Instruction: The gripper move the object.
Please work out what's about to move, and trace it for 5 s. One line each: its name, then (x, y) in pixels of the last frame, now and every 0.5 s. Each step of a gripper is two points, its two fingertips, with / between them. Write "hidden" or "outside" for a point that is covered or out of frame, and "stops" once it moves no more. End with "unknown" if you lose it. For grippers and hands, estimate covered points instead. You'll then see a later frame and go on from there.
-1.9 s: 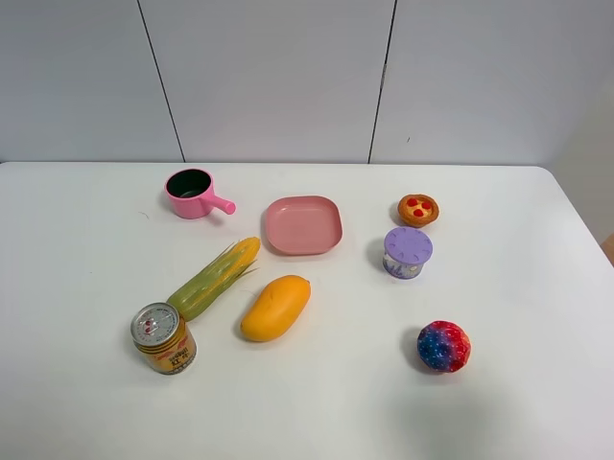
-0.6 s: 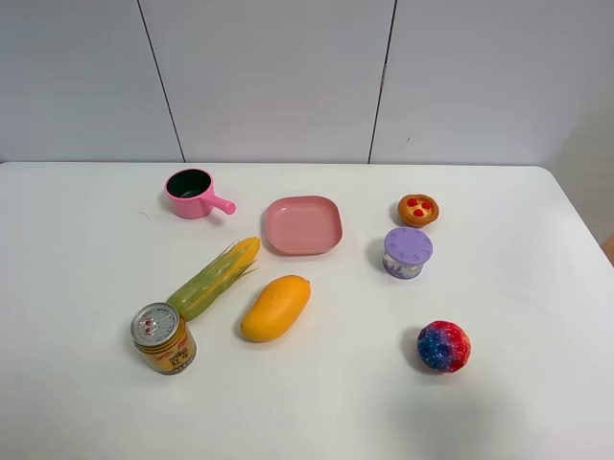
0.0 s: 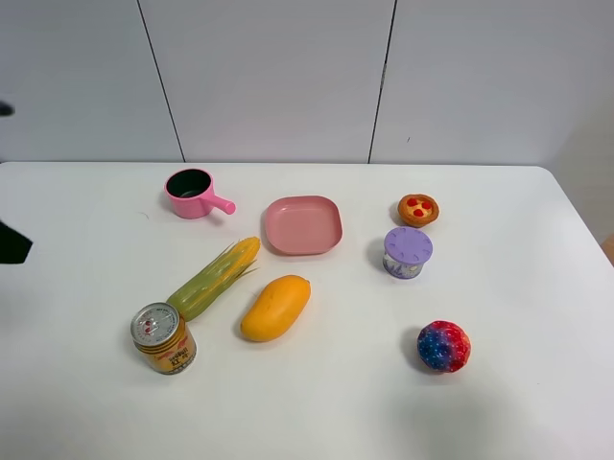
corn cob with green husk: (213, 280) (213, 280) (213, 280) (213, 280) (213, 281) (221, 236) (231, 176) (337, 193) (452, 231) (453, 252) (433, 262)
black robot gripper: (25, 261)/(32, 243) (116, 220)/(123, 208) (192, 258)/(194, 250) (216, 288)/(196, 274) (219, 302)/(200, 283) (229, 262)/(206, 243) (242, 205)/(212, 186) (357, 227)/(326, 204) (479, 271)/(450, 243) (471, 293)/(447, 262) (454, 302)/(431, 271)

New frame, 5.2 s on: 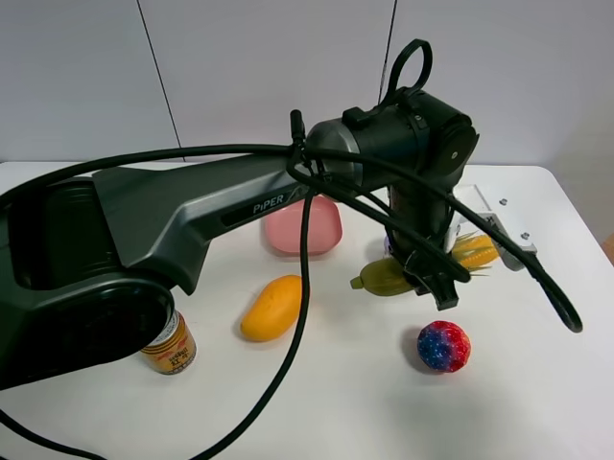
corn cob with green husk: (425, 266) (410, 286) (404, 302) stops
black robot gripper: (447, 306)/(425, 275) (428, 323)/(410, 292) (420, 337)/(404, 305) (421, 335)/(402, 300) (426, 304)/(403, 271) (432, 261)/(407, 236) outside outside outside outside outside

